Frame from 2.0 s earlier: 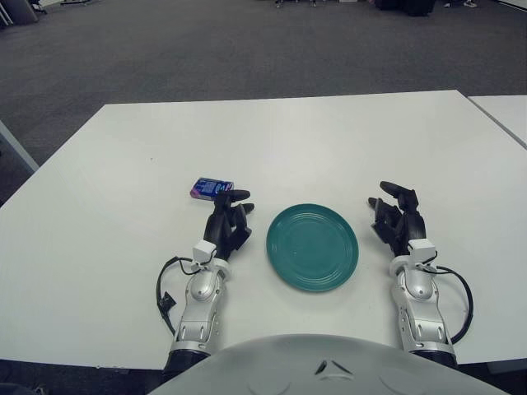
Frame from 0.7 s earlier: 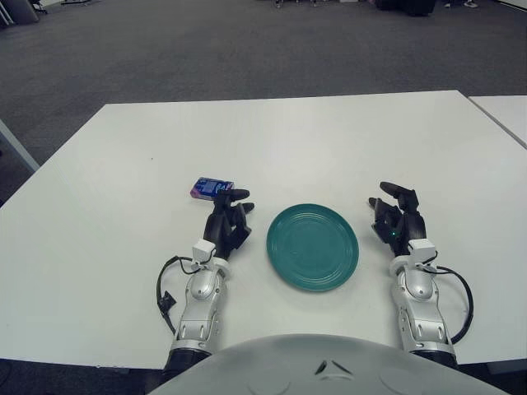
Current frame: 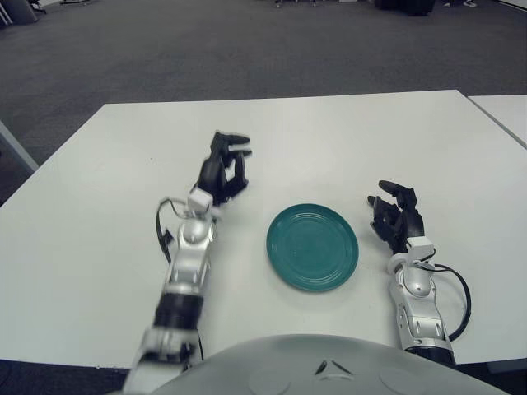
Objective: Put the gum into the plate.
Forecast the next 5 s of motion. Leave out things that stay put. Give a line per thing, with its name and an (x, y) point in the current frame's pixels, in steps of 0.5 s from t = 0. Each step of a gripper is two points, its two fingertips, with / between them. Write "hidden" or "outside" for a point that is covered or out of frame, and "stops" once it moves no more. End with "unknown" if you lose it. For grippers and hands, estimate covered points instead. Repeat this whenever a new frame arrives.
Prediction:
blue gum pack: hidden (212, 189) (212, 189) (212, 189) (212, 189) (212, 188) (212, 185) (211, 181) (210, 179) (212, 182) (225, 176)
left gripper: (240, 154)/(249, 140) (248, 137)/(255, 101) (236, 164)/(250, 131) (222, 178)/(238, 149) (213, 196)/(229, 168) (215, 200)/(228, 173) (215, 197)/(226, 172) (216, 194)/(225, 172) (213, 191)/(223, 170) (214, 194)/(227, 172) (225, 190)/(241, 169)

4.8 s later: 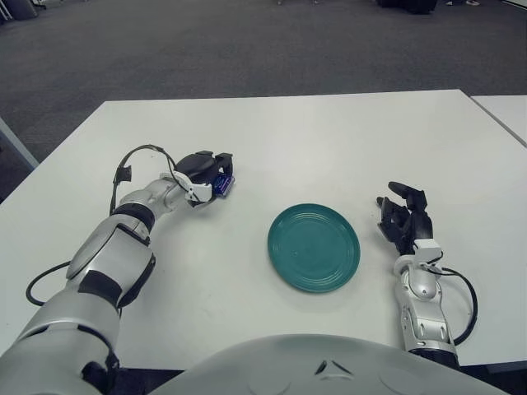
blue gum pack: (216, 181) (239, 168) (266, 183) (290, 212) (299, 229) (300, 239) (313, 239) (325, 240) (325, 244) stops
left gripper: (216, 195)/(231, 173) (240, 183)/(257, 162) (264, 198)/(285, 181) (285, 224)/(313, 212) (292, 236)/(323, 229) (292, 243)/(324, 240) (301, 246)/(334, 227) (307, 247)/(339, 212) (304, 240)/(331, 191) (302, 234)/(323, 170) (262, 197)/(273, 165)
right gripper: (386, 197)/(389, 184) (384, 199)/(387, 185) (382, 199)/(385, 185) (374, 199)/(378, 185) (368, 199)/(372, 185) (364, 200)/(367, 185) stops

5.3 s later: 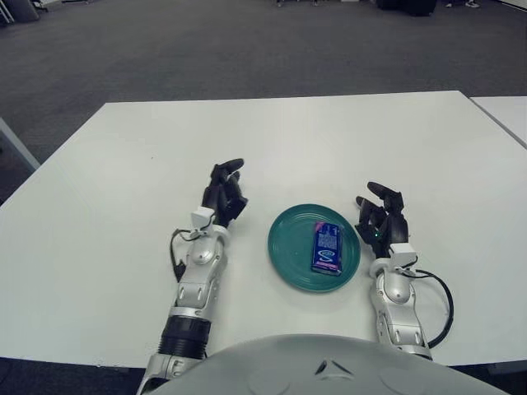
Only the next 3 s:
left gripper: (237, 174)/(244, 161) (239, 192)/(249, 181) (240, 207)/(253, 199) (244, 211)/(257, 208) stops
right gripper: (364, 200)/(368, 184) (367, 200)/(370, 184) (370, 200)/(373, 185) (376, 205)/(378, 190) (379, 210)/(381, 194) (380, 214)/(383, 198) (381, 217)/(385, 202)

